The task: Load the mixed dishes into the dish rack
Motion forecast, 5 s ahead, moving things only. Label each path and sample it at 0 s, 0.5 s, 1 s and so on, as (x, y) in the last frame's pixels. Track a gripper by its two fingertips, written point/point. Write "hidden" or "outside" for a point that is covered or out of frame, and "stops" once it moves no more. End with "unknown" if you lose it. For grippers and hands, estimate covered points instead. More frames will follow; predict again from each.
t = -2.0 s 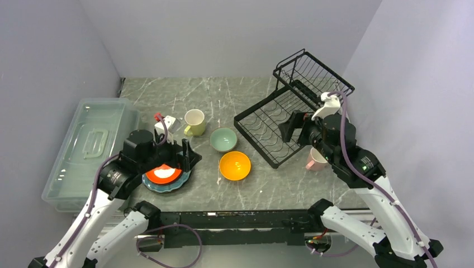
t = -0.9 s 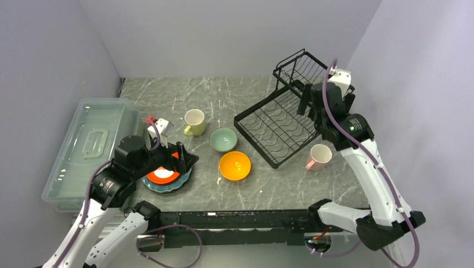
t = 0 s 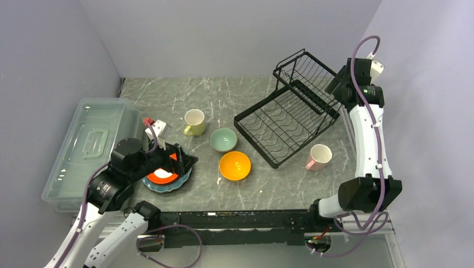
black wire dish rack: (294, 109) (294, 109) (294, 109) (292, 107) (287, 104) stops
robot's left gripper: (179, 148)/(197, 158) (179, 149)/(196, 159) (178, 149)/(196, 159) (178, 149)/(196, 159) (178, 149)/(196, 159) (178, 149)/(196, 159) (178, 149)/(196, 158) (178, 149)/(196, 157) (169, 148)/(189, 153) (153, 148)/(176, 150) (146, 149)/(170, 150)
robot's right gripper: (333, 92)/(350, 103) (333, 93)/(342, 100) (334, 96)/(337, 98) (336, 94)/(336, 94) (329, 86)/(330, 86) (318, 83)/(325, 86) (316, 72)/(334, 78) (291, 88)/(311, 91) (239, 133)/(255, 133) (195, 157)/(209, 156) (175, 160)/(187, 160)

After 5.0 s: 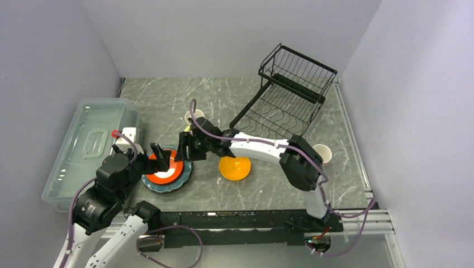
red-orange plate: (164, 167) (164, 167) (163, 168) (163, 168) (163, 164) (173, 151) (203, 141) (237, 129) (267, 103) (294, 83) (298, 75)
robot's left gripper: (146, 149)/(170, 150) (145, 150)/(168, 150) (144, 150)/(167, 149) (144, 150)/(167, 149) (143, 150)/(167, 149) (147, 149)/(170, 150) (175, 142)/(194, 151) (195, 135)/(210, 149) (204, 140)/(219, 155) (196, 151)/(211, 166) (208, 132)/(224, 148)
robot's right gripper: (176, 160)/(187, 160) (175, 164)/(185, 164) (176, 166)/(182, 166) (179, 166)/(180, 166) (181, 164)/(181, 164) (188, 147)/(188, 147) (224, 136)/(224, 135) (255, 129)/(256, 129) (288, 95)/(288, 95) (313, 82)/(313, 83) (317, 80)/(317, 80)

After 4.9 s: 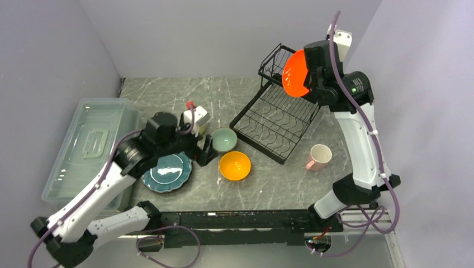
red-orange plate: (300, 73) (283, 92) (270, 110) (263, 115) (256, 121) (253, 121) (253, 121) (253, 105) (271, 81) (275, 61) (274, 50)
robot's left gripper: (203, 138)/(219, 153) (243, 129)/(254, 152) (257, 137)/(261, 163) (262, 133)/(265, 148) (262, 137)/(262, 142) (262, 138)/(262, 138) (262, 137)/(262, 138) (260, 123)/(261, 123) (275, 85)/(275, 86) (278, 63)/(278, 63) (276, 44)/(276, 44)
robot's right gripper: (318, 79)/(318, 79) (300, 99)/(300, 99) (285, 116)/(285, 116) (273, 122)/(273, 122) (272, 123)/(272, 123) (273, 122)/(274, 122) (269, 121)/(281, 125) (298, 110)/(316, 115) (306, 134)/(324, 140) (307, 149)/(323, 153) (303, 157)/(319, 162)

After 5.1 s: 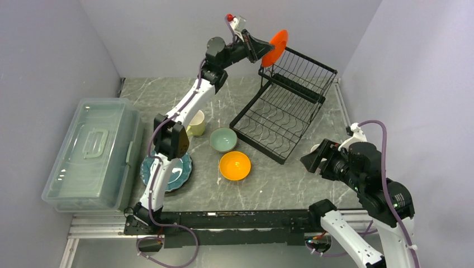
robot's left gripper: (274, 46)/(274, 46) (272, 47)/(272, 47) (272, 51)/(272, 51) (272, 54)/(272, 54) (272, 53)/(272, 53) (272, 53)/(272, 53) (271, 54)/(272, 55) (267, 55)/(272, 58) (266, 57)/(272, 61) (263, 49)/(271, 55) (249, 47)/(259, 58)
robot's right gripper: (302, 158)/(317, 163) (298, 161)/(313, 166) (296, 162)/(310, 167) (294, 162)/(308, 167) (292, 163)/(306, 168) (292, 164)/(305, 169) (291, 164)/(305, 170) (291, 164)/(305, 170) (291, 163)/(304, 169) (292, 161)/(306, 167) (298, 143)/(315, 147)

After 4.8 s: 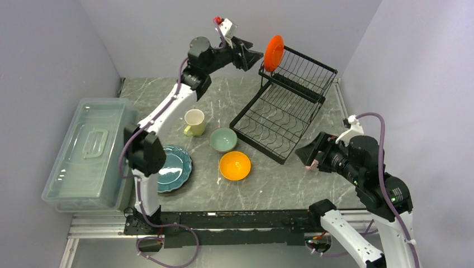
yellow-orange bowl: (235, 166) (235, 166) (235, 166) (235, 166) (235, 166) (235, 166) (234, 167) (236, 167) (238, 163) (240, 171) (236, 185)
robot's left gripper: (253, 45)/(263, 54) (231, 82)/(242, 93) (199, 131)/(211, 141) (189, 147)/(202, 160) (193, 155)/(206, 169) (192, 156)/(205, 171) (192, 157)/(206, 171) (196, 157)/(210, 169) (207, 157)/(218, 175) (223, 176)/(224, 204) (227, 182)/(220, 210)
robot's right gripper: (297, 150)/(313, 154) (291, 147)/(308, 150) (263, 171)/(279, 170) (244, 169)/(261, 169) (240, 170)/(254, 171) (243, 174)/(252, 175) (245, 171)/(246, 171) (250, 169)/(250, 169) (253, 160)/(253, 160) (253, 165)/(253, 165) (244, 180)/(244, 180)

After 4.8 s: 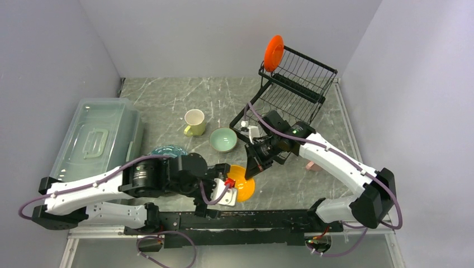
yellow-orange bowl: (237, 184) (235, 187) (232, 189) (230, 189) (225, 185) (226, 173) (231, 154) (231, 140) (231, 140) (235, 139) (237, 140)
robot's left gripper: (229, 182)/(223, 211) (227, 189)/(221, 210) (227, 197)/(223, 208) (226, 208)/(226, 208) (224, 204)/(224, 204) (225, 191)/(225, 191) (240, 165)/(240, 165) (233, 141)/(233, 141) (225, 138)/(225, 138) (228, 137)/(228, 137) (229, 139)/(229, 139)
robot's right gripper: (246, 177)/(246, 177) (242, 182)/(242, 182) (238, 183)/(238, 183) (237, 181)/(237, 181) (236, 181)/(243, 177) (250, 167)/(260, 161) (258, 162)/(268, 155) (256, 162)/(267, 155) (250, 156)/(259, 147) (244, 152)/(253, 143) (242, 143)/(252, 134)

